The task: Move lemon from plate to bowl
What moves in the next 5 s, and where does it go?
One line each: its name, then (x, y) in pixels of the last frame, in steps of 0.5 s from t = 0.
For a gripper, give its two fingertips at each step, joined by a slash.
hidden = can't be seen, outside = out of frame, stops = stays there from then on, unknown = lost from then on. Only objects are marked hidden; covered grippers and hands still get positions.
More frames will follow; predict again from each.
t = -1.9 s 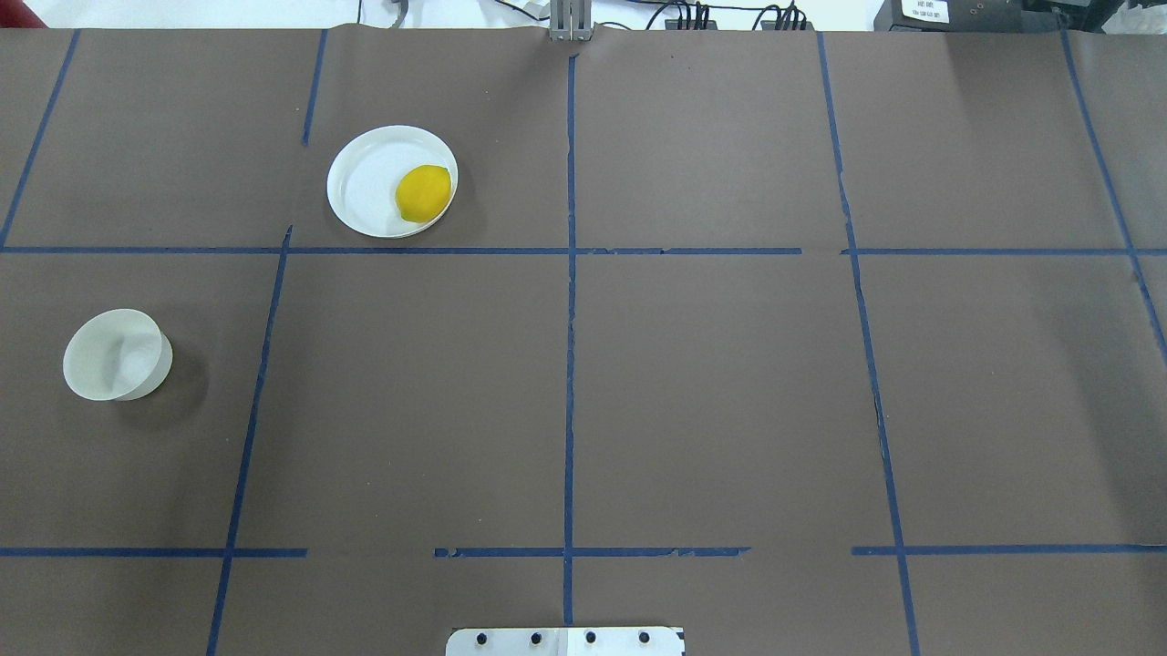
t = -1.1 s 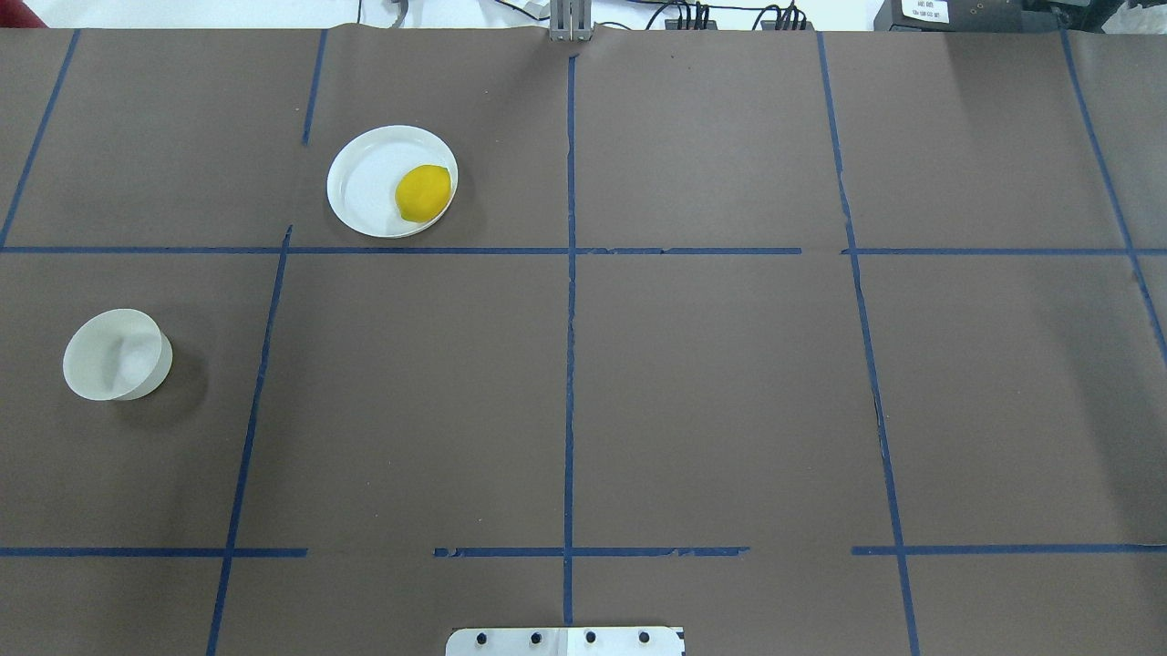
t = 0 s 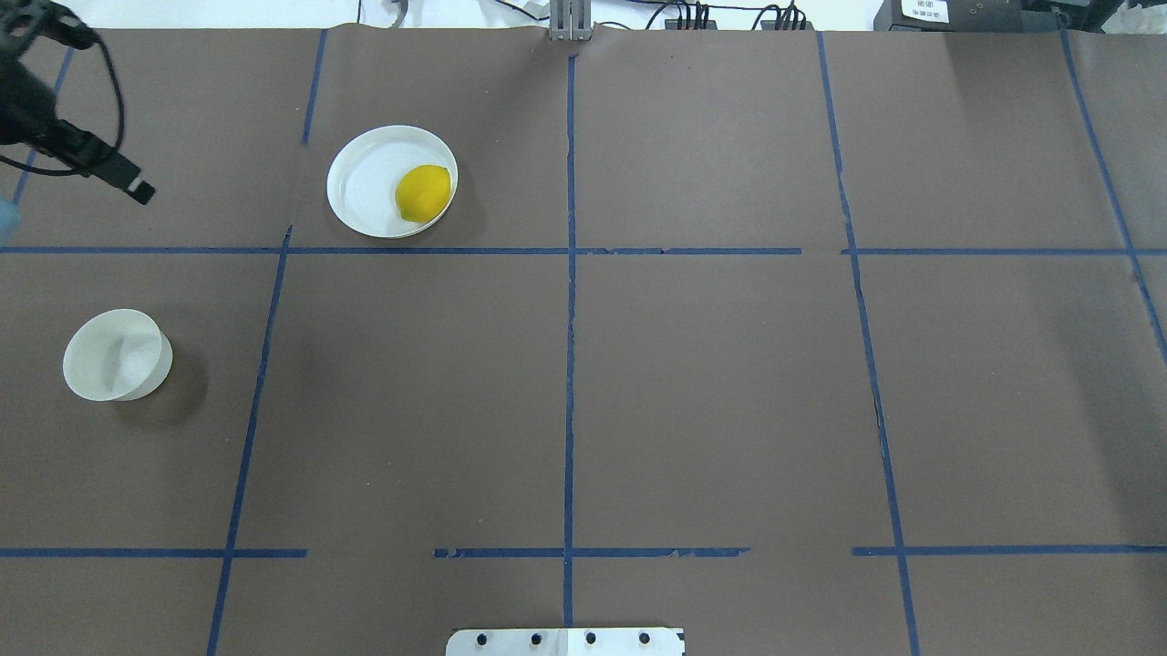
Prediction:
yellow lemon: (423, 193) (423, 193) (423, 193) (423, 193) (423, 193) (423, 193) (421, 190) (405, 151) (296, 189) (147, 290) (93, 339)
robot's left gripper: (102, 173)/(153, 198) (290, 157)/(339, 187) (367, 156)/(417, 185) (390, 162)/(440, 188) (401, 172)/(450, 197) (403, 179)/(452, 203) (414, 185)/(449, 200) (397, 146)/(433, 161) (298, 177)/(337, 191) (141, 287)/(184, 299) (90, 338)/(135, 346)

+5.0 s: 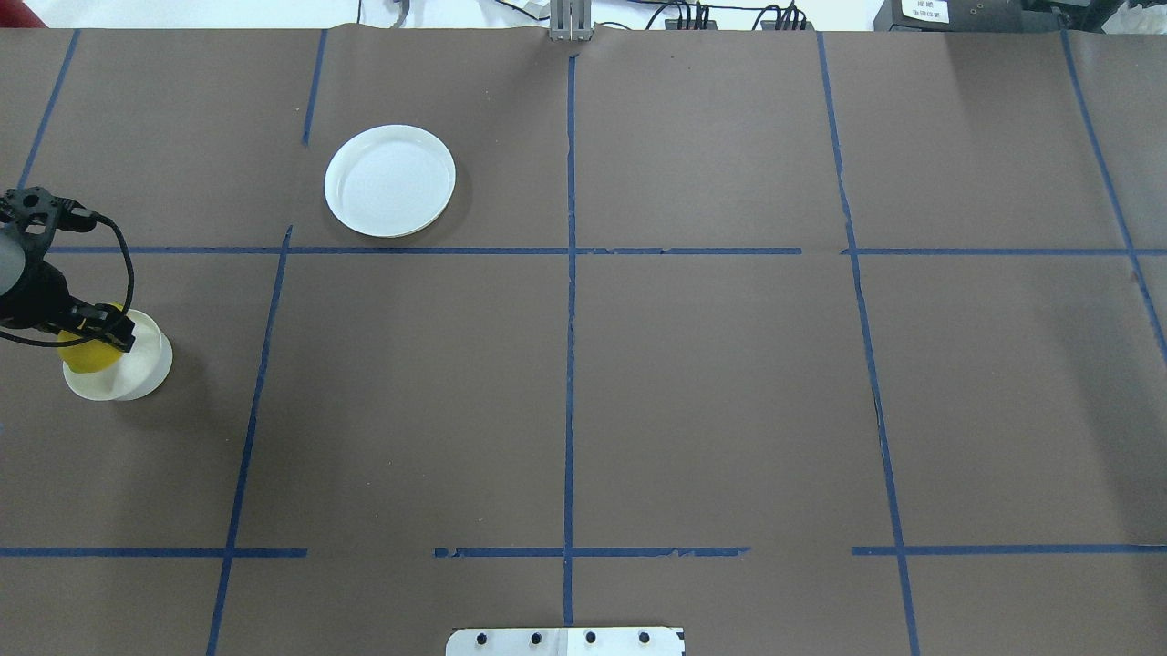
yellow lemon: (93, 339) (97, 346) (105, 351) (115, 355) stops
robot's left gripper: (90, 337)/(135, 345) (91, 348)/(136, 355) (94, 345)/(141, 353) (85, 336)/(149, 348) outside/(33, 295) outside outside outside outside outside outside

